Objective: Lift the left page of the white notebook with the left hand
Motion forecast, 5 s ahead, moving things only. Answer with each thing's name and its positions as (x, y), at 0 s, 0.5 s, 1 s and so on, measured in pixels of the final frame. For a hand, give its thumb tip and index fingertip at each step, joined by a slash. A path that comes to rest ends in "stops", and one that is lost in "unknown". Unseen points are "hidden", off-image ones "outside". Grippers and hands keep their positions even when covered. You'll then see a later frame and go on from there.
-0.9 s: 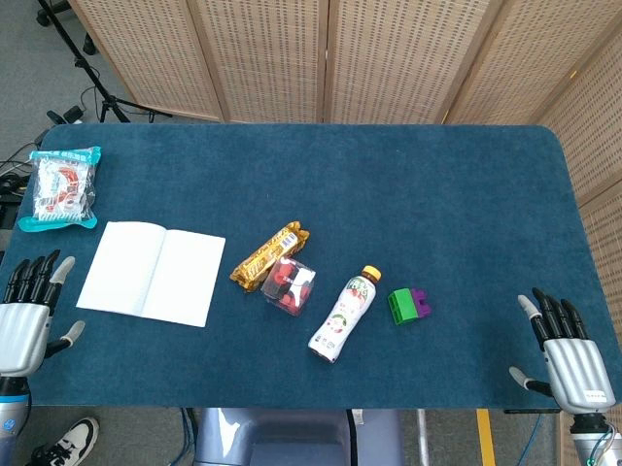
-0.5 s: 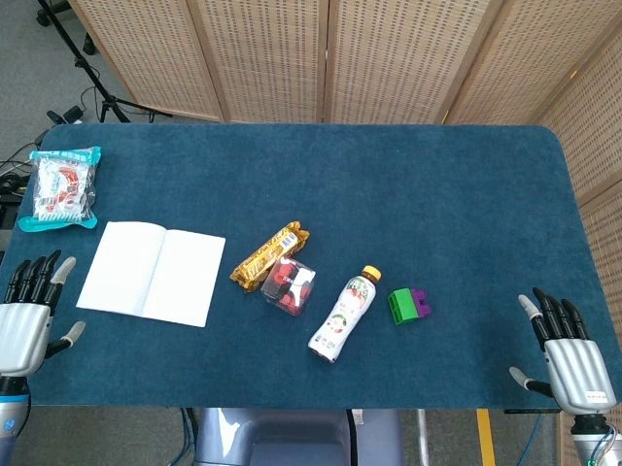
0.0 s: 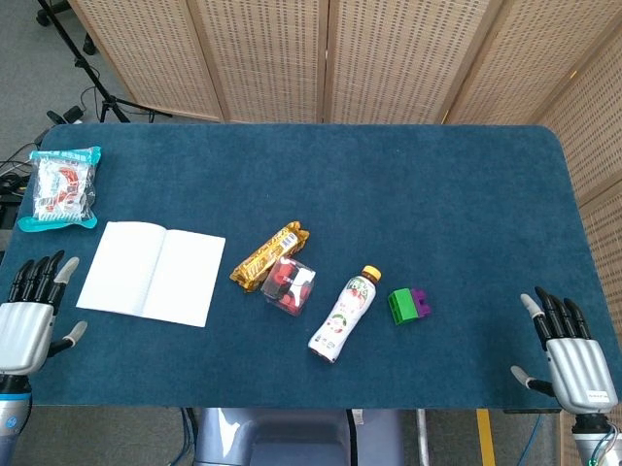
white notebook: (152, 273) (152, 273) (152, 273) (152, 273) (152, 273) (152, 273) (152, 273) (153, 271) (157, 262) (164, 256) (185, 260)
left robot hand: (85, 323)/(77, 259) (78, 329)/(76, 262) (69, 329)/(73, 263) (78, 324)/(85, 261) (93, 318)/(100, 258) (102, 315)/(109, 256) (107, 314)/(114, 256) (108, 311)/(117, 254) (115, 301)/(124, 250) (121, 295)/(128, 246) (122, 286)/(124, 239)

